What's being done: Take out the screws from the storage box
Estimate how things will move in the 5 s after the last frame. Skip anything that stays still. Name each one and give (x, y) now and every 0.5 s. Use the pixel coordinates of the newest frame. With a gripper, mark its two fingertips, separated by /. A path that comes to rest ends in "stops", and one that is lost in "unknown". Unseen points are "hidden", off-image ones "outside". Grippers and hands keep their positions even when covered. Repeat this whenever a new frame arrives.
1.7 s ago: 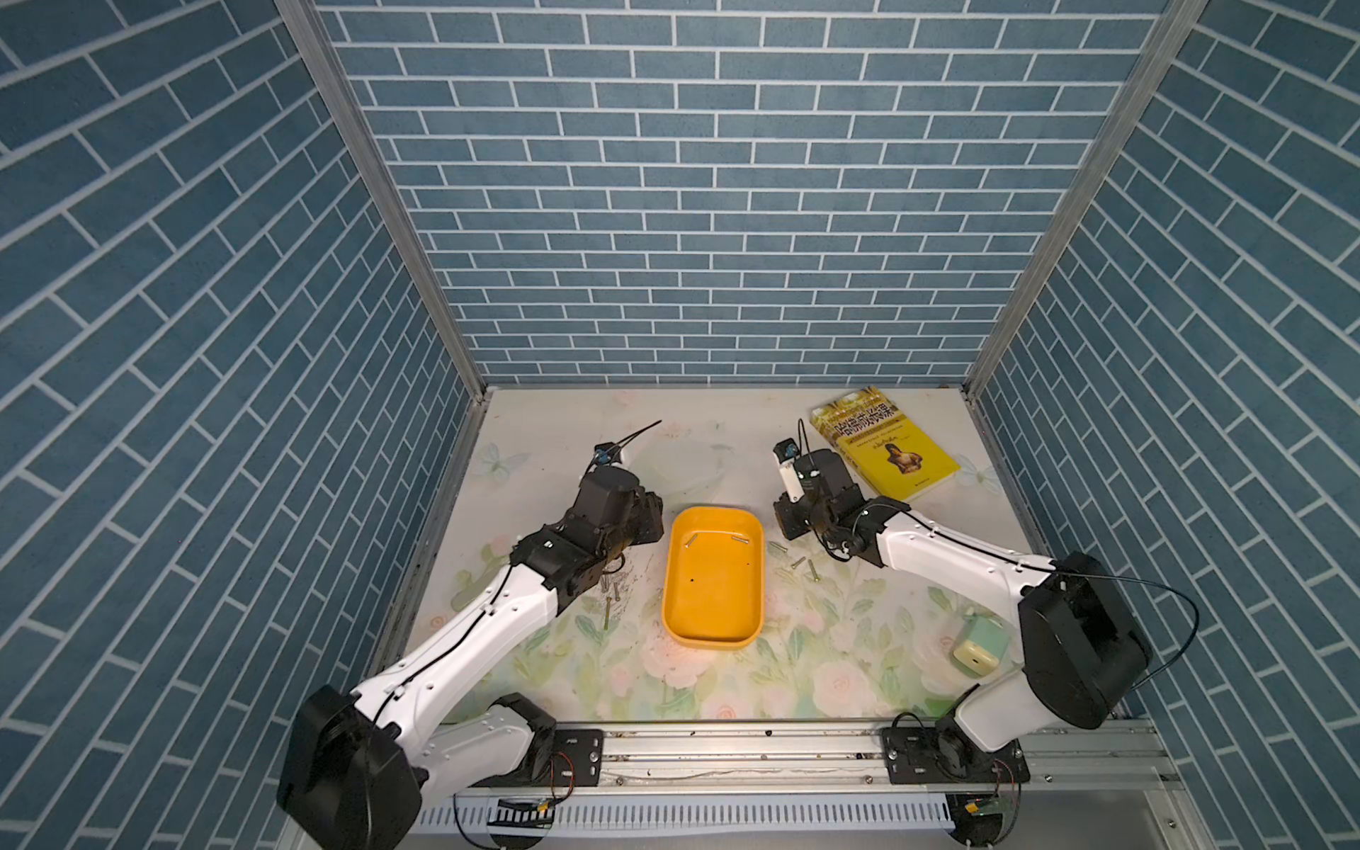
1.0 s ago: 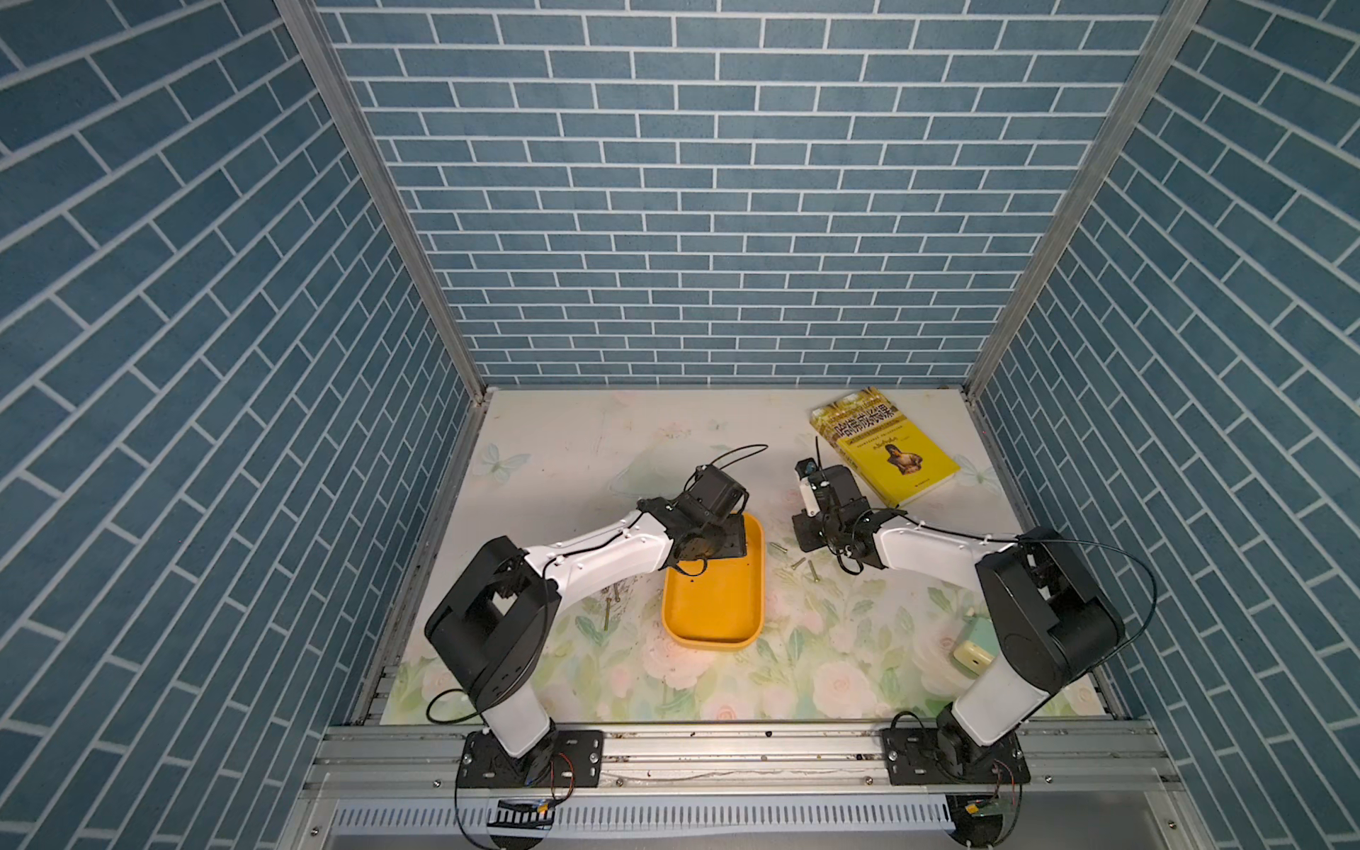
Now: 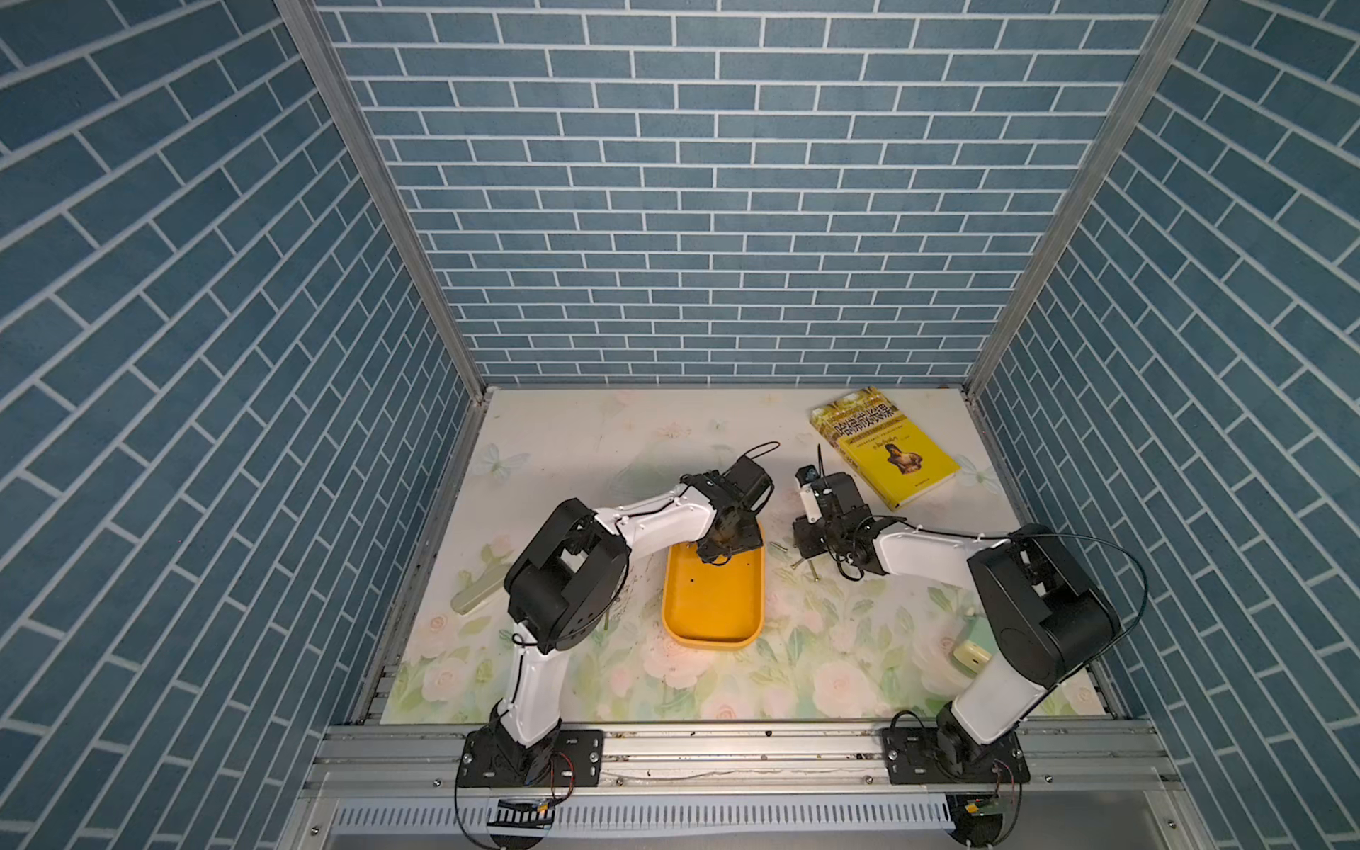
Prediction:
robot's left gripper: (719, 550)/(751, 541) (718, 546)/(748, 536) (713, 549)/(730, 545) (723, 549)/(724, 549) (718, 543)/(743, 540) (703, 546)/(727, 549) (707, 553)/(729, 557) (715, 558)/(717, 558) (715, 519)/(717, 520) (602, 513)/(604, 513) (600, 556)/(603, 554)
robot's right gripper: (797, 528)/(809, 524) (794, 527)/(806, 523) (791, 528)/(803, 524) (789, 530)/(801, 525) (787, 530)/(800, 526) (784, 534)/(797, 529) (782, 533)/(795, 528) (778, 533)/(794, 527) (781, 506)/(796, 497) (711, 536)/(718, 518) (700, 552)/(698, 534)

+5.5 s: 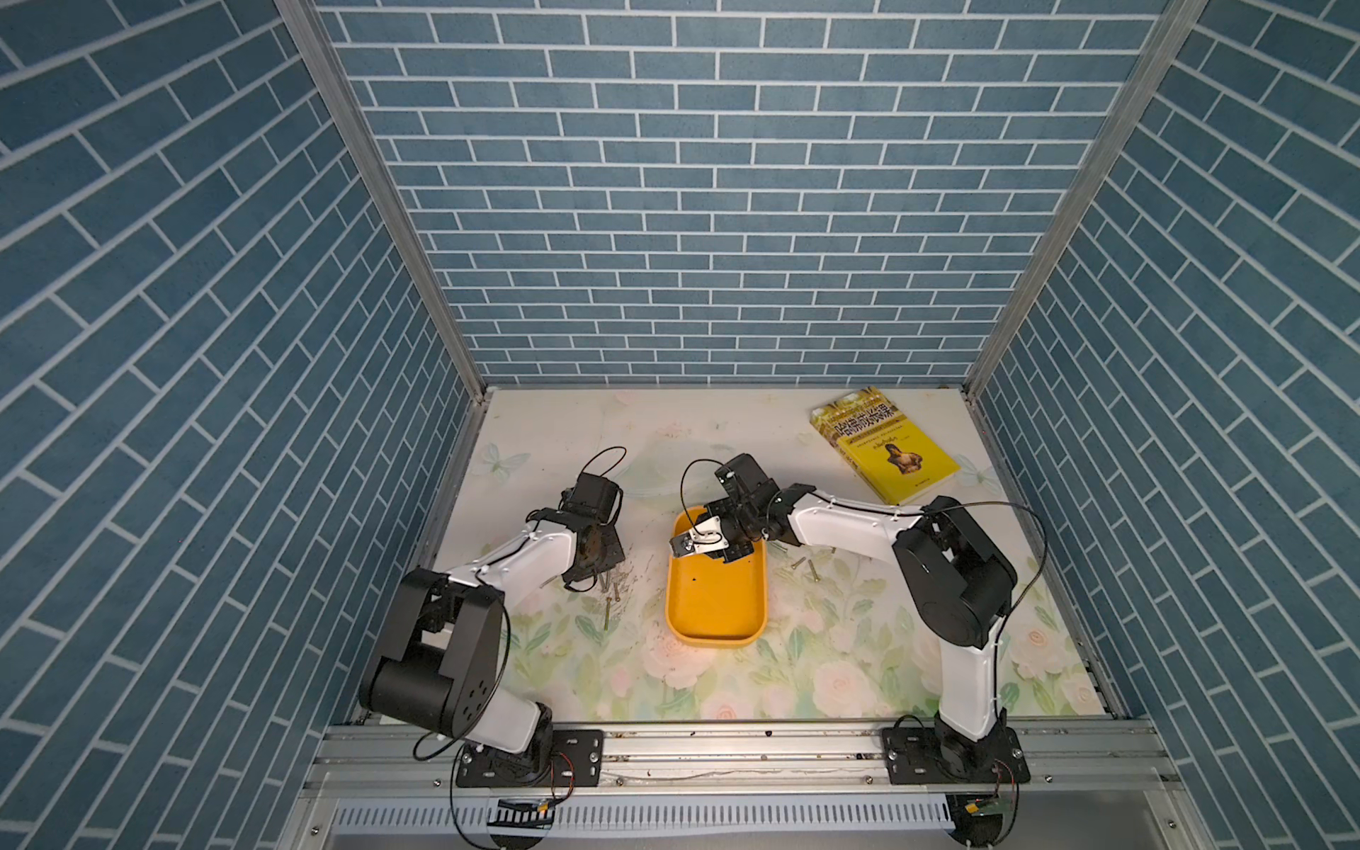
robot's left gripper: (594, 562)/(604, 559) (580, 550)/(605, 540) (580, 549)/(605, 539) (580, 549)/(605, 539) (581, 549)/(605, 540) (576, 538)/(602, 528) (560, 529)/(587, 517) (550, 534)/(591, 516) (535, 531)/(586, 505) (504, 524)/(552, 488) (518, 485)/(571, 463)
robot's right gripper: (698, 550)/(693, 533) (698, 546)/(692, 531) (687, 538)/(683, 529) (689, 547)/(689, 546) (695, 551)/(694, 550) (703, 519)/(703, 517) (783, 522)/(784, 521) (798, 532)/(798, 531) (815, 518)/(846, 494) (885, 504)/(943, 506) (906, 496)/(965, 508)

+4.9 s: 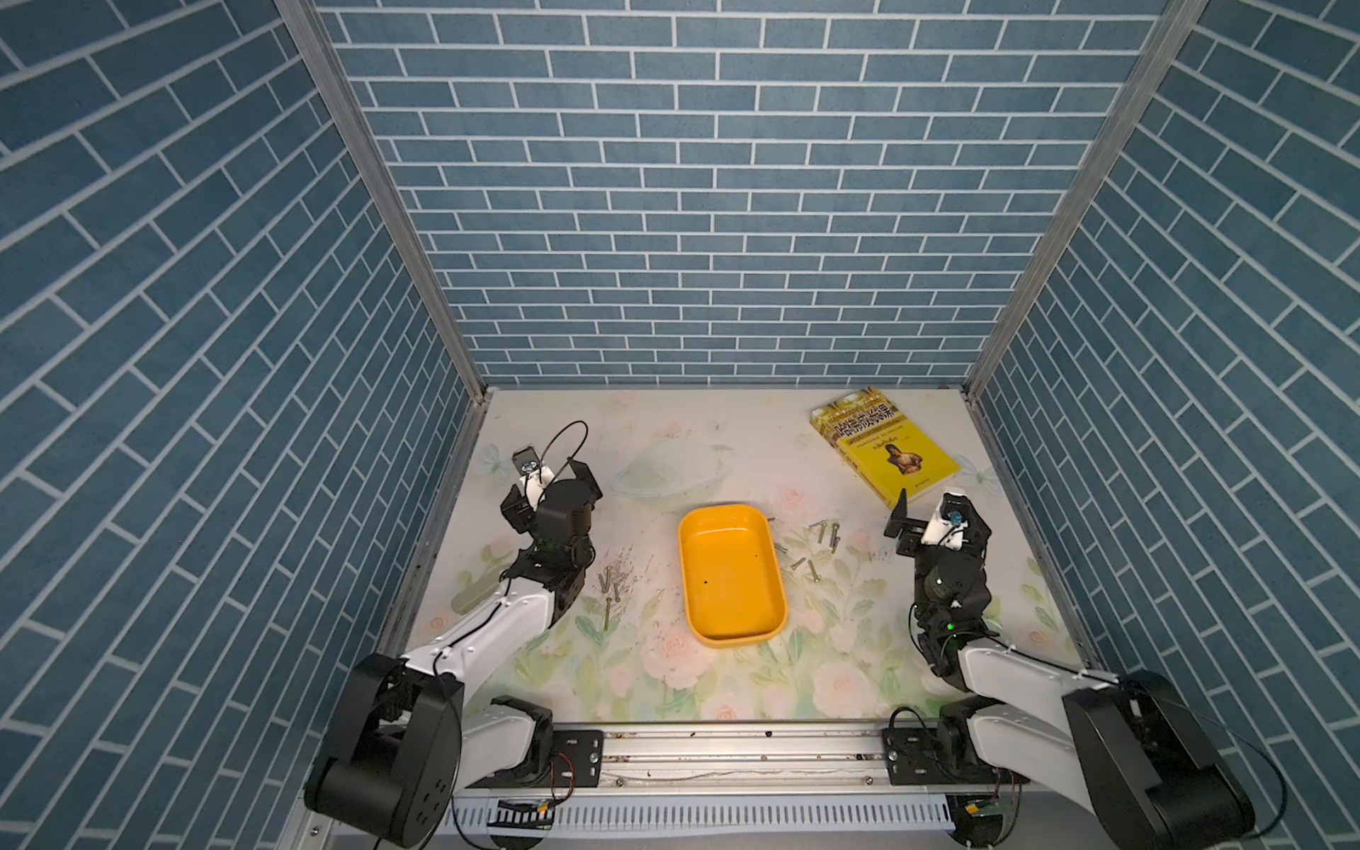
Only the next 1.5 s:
robot's left gripper: (518, 486)/(570, 461) (494, 513)/(550, 492) (502, 509)/(557, 496) (525, 501)/(579, 496)

